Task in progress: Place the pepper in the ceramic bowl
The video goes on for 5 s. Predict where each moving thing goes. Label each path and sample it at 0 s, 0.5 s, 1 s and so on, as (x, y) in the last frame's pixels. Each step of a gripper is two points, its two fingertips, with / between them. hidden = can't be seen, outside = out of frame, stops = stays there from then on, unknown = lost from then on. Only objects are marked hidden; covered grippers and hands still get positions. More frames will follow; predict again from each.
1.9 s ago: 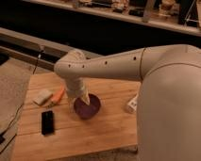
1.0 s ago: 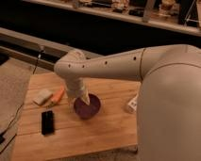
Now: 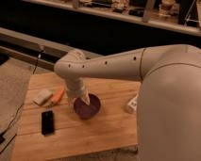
orange pepper: (57, 96) (57, 96) (57, 96) (57, 96) (57, 96) (57, 96) (57, 96) (56, 97) (54, 95) (53, 92) (55, 91)
robot's right gripper: (70, 107)/(89, 104) (70, 107)/(89, 104) (63, 105)/(83, 102) (48, 102)/(68, 98) (44, 101)/(63, 96) (43, 100)/(61, 96) (47, 100)/(64, 97) (51, 100)/(61, 100) (56, 98)/(57, 98) (53, 95)/(55, 95) (58, 96)/(59, 96)

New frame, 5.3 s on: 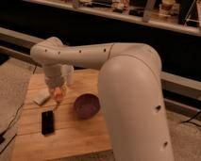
orange pepper: (59, 93) (72, 97) (75, 97) (76, 103) (81, 106) hidden hidden hidden hidden hidden hidden
robot's right gripper: (61, 99)/(62, 98) (74, 100)/(76, 100) (76, 98)/(78, 98) (78, 104)/(79, 103) (82, 107)/(84, 106) (83, 105)/(84, 104) (80, 105)/(85, 103) (74, 107)/(89, 100) (72, 107)/(90, 99) (73, 107)/(91, 99) (73, 105)/(91, 98)

